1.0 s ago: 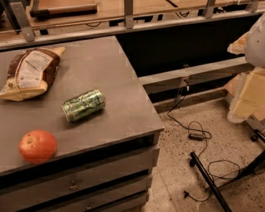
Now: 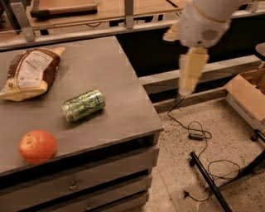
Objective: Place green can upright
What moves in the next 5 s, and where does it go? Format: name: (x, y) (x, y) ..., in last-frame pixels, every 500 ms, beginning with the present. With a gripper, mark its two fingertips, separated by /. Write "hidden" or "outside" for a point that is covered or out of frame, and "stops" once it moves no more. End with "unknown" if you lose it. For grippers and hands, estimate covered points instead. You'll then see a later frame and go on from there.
green can: (84, 106) (84, 106) (84, 106) (84, 106) (84, 106) (84, 106) (84, 106) (84, 106) (84, 106) (87, 99) (91, 93)
robot gripper with yellow fingers: (185, 94)/(164, 38) (140, 86)/(113, 36) (112, 97)/(87, 47) (95, 110)/(74, 58) (91, 111)/(69, 61) (78, 119)/(57, 70) (72, 122)/(53, 73) (77, 127)/(55, 87) (79, 130)/(58, 94) (79, 122)/(62, 91) (80, 114)/(65, 87)

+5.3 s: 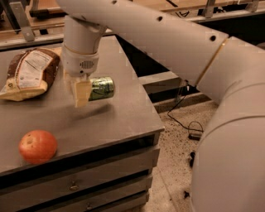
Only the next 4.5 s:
green can: (93, 89) (107, 81) (115, 79) (116, 79) (108, 68) (102, 61) (97, 67) (102, 83) (106, 96) (113, 100)
robot gripper with yellow fingers: (80, 108)/(68, 85) (92, 99)/(80, 77) (100, 95)/(89, 74) (100, 92)/(90, 71) (92, 77)/(83, 54) (89, 67)/(80, 44) (86, 68)/(79, 46) (91, 83)/(84, 62) (95, 100)/(87, 73) (113, 118)/(97, 66)

